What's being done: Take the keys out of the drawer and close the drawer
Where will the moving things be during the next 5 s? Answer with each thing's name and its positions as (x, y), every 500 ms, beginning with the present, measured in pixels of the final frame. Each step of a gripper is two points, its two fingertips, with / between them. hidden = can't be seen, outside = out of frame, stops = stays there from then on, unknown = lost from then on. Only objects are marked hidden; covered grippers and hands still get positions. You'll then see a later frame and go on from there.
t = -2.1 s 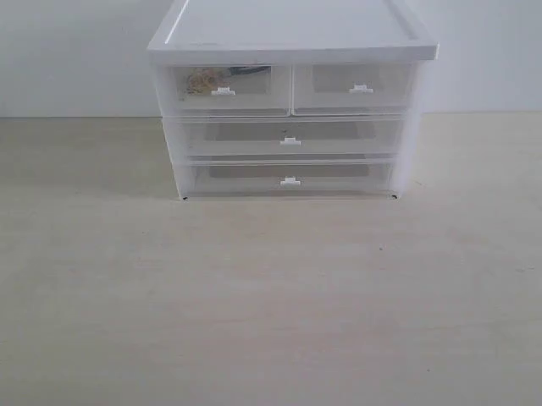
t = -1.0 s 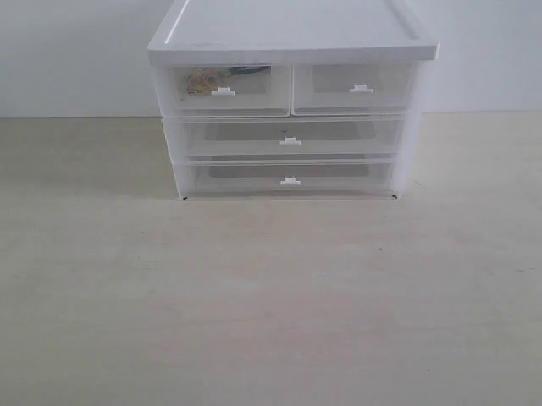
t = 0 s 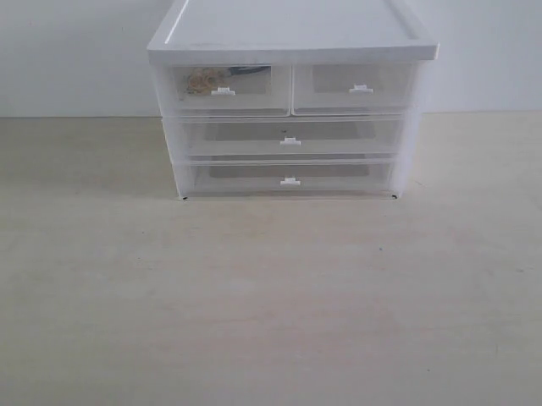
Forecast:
robot's left gripper: outside outside (161, 133)/(160, 130) (222, 127)/(222, 125) (213, 114)/(212, 111) (201, 111)/(201, 108) (203, 101)/(203, 98) (214, 103)/(214, 100) (228, 119)/(228, 116) (230, 119)/(230, 117) (230, 96)/(230, 94)
robot's right gripper: outside outside outside outside outside outside outside (399, 70)/(399, 70) (366, 90)/(366, 90) (350, 82)/(350, 82) (350, 69)/(350, 69)

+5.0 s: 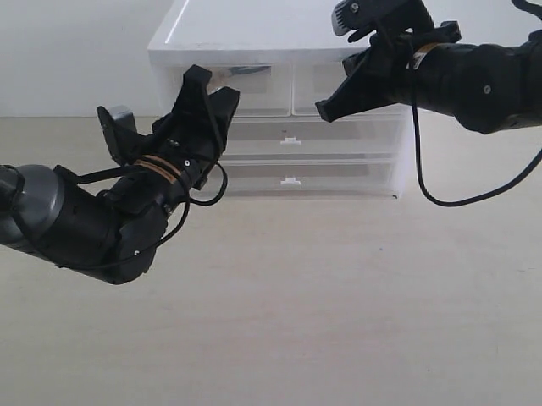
robot's left gripper: (230, 96)/(230, 94) (210, 96)/(210, 94) (212, 97)/(212, 94) (223, 104)/(223, 101) (222, 130)/(219, 84) (227, 113)/(222, 66) (225, 112)/(221, 69) (229, 105)/(227, 69) (229, 100)/(226, 63) (226, 107)/(224, 71) (230, 111)/(229, 74)
robot's right gripper: (350, 69)/(350, 69) (337, 76)/(337, 76) stops

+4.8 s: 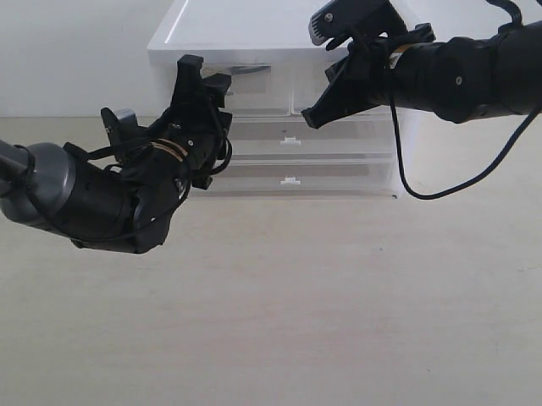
robot's left gripper: (226, 115)/(224, 78) (231, 99)/(232, 86) (228, 93)/(228, 89) (223, 96)/(223, 93) (233, 99)/(233, 96) (212, 121)/(212, 118) (222, 121)/(221, 83) (213, 116)/(212, 77) (222, 109)/(221, 69) (217, 99)/(216, 80) (218, 91)/(218, 87)

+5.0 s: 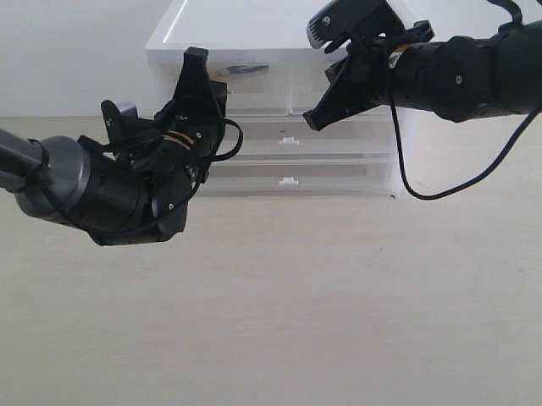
robot's left gripper: (218, 91)/(218, 87) (223, 96)/(223, 92) (223, 104)/(224, 100) (233, 110)/(233, 106) (244, 131)/(244, 128) (244, 132)/(245, 121) (226, 141)/(228, 105) (227, 123)/(226, 86) (218, 116)/(215, 78) (220, 114)/(218, 76) (225, 105)/(224, 72)

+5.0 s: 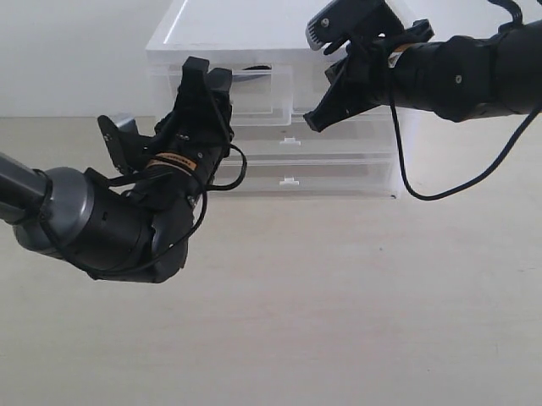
robot's left gripper: (225, 105)/(224, 72) (220, 118)/(220, 86) (219, 107)/(219, 76) (221, 106)/(221, 79) (226, 105)/(226, 101) (225, 111)/(225, 108) (241, 123)/(242, 120) (244, 32)/(247, 31) outside (187, 43)/(189, 46) (201, 60)/(202, 64)

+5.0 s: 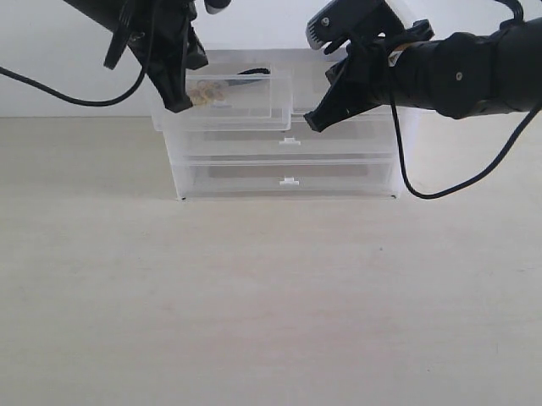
small clear plastic drawer: (220, 98) (220, 100) (219, 101) (217, 105) (213, 118) (213, 118) stops
keys with charm and black strap: (216, 88) (217, 89) (216, 90) (213, 94) (209, 118) stops
robot's left gripper: (201, 60)/(202, 64) (212, 74)/(212, 77) (208, 78)/(208, 81) (203, 90)/(203, 93) (204, 111)/(204, 114) (207, 109)/(208, 111) (220, 114)/(221, 116) (223, 89)/(234, 100) (219, 91)/(244, 107) (219, 99)/(234, 106) (194, 107)/(195, 110)

